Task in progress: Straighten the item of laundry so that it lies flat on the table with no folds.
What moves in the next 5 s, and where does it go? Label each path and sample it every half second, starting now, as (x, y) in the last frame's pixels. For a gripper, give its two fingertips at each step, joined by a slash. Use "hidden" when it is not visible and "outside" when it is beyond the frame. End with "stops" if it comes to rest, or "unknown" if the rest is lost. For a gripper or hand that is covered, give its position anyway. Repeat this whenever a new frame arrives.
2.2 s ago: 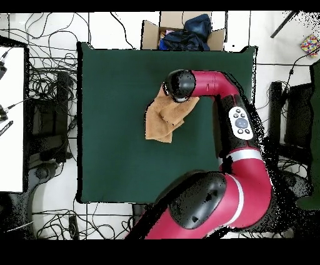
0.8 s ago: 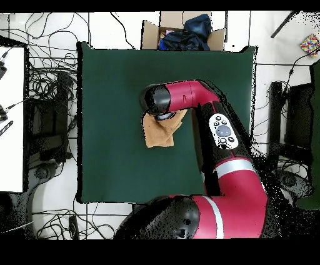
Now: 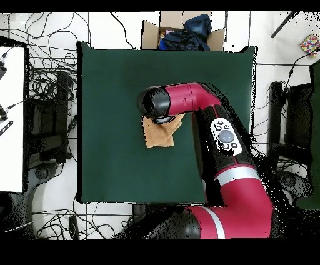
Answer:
tan towel: (163, 116) (163, 116) (162, 117) (160, 117) (159, 117) (159, 118) (169, 124) (182, 128) (187, 127) (200, 120) (214, 102)
gripper: (154, 110)/(162, 105) (152, 110)/(160, 105) (150, 107)/(157, 103) (148, 106)/(155, 101) (149, 104)/(149, 104) (149, 104)/(149, 104) (163, 117)/(163, 117) (182, 124)/(182, 124) (187, 123)/(187, 123) (200, 120)/(200, 120) (217, 98)/(217, 98)

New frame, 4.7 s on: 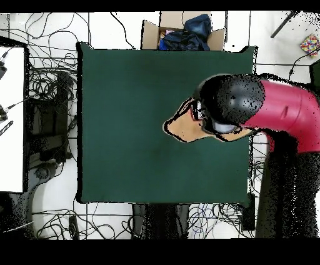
tan towel: (207, 116) (219, 92) (229, 72) (222, 58) (213, 64) (206, 69) (202, 77) (193, 90) (187, 96) (179, 103) (171, 112)
gripper: (207, 113)/(208, 113) (225, 86)/(225, 86) (234, 59)/(234, 59) (222, 45)/(222, 45) (208, 57)/(208, 57) (209, 64)/(209, 64) (205, 77)/(205, 77) (189, 93)/(189, 93) (183, 102)/(183, 102) (179, 108)/(179, 108) (166, 121)/(166, 121)

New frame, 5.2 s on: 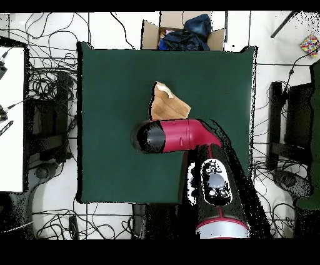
tan towel: (167, 116) (165, 123) (163, 125) (160, 131) (154, 147) (153, 153) (155, 157) stops
gripper: (163, 127)/(163, 127) (161, 135)/(161, 135) (160, 136)/(160, 136) (155, 144)/(155, 144) (150, 161)/(150, 161) (144, 169)/(152, 165) (144, 169)/(152, 165) (151, 163)/(160, 159) (171, 149)/(181, 147) (174, 141)/(183, 139) (173, 133)/(182, 130)

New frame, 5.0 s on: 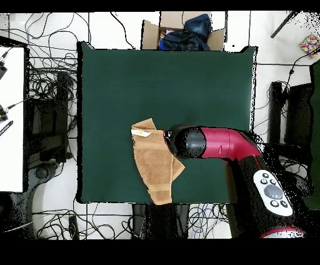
gripper: (172, 133)/(182, 130) (172, 129)/(181, 127) (172, 130)/(181, 127) (171, 132)/(179, 129) (169, 132)/(177, 129) (167, 131)/(175, 127) (162, 133)/(170, 129) (147, 135)/(154, 130) (144, 135)/(152, 131) (157, 137)/(165, 133) (170, 139)/(178, 135)

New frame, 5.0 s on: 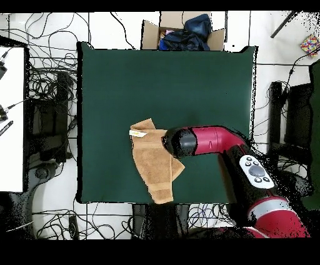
gripper: (169, 139)/(177, 136) (161, 138)/(169, 134) (151, 140)/(158, 135) (153, 138)/(156, 136) (155, 137)/(155, 137) (156, 137)/(156, 137) (159, 137)/(159, 137) (165, 138)/(165, 138) (166, 140)/(166, 140) (159, 143)/(159, 143) (146, 144)/(146, 144)

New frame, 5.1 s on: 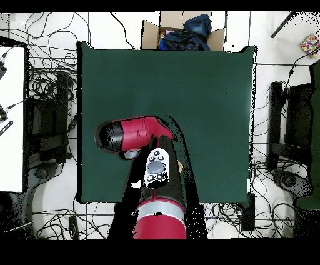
tan towel: (153, 158) (151, 158) (150, 157) (146, 156) (141, 152) (137, 150) (136, 149) (134, 149) (128, 146) stops
gripper: (142, 146)/(142, 146) (139, 146)/(139, 146) (141, 147)/(141, 147) (131, 147)/(131, 147) (118, 145)/(118, 145) (114, 144)/(114, 144) (114, 144)/(114, 144) (108, 146)/(108, 146) (92, 145)/(92, 145) (87, 148)/(94, 144) (97, 152)/(105, 148)

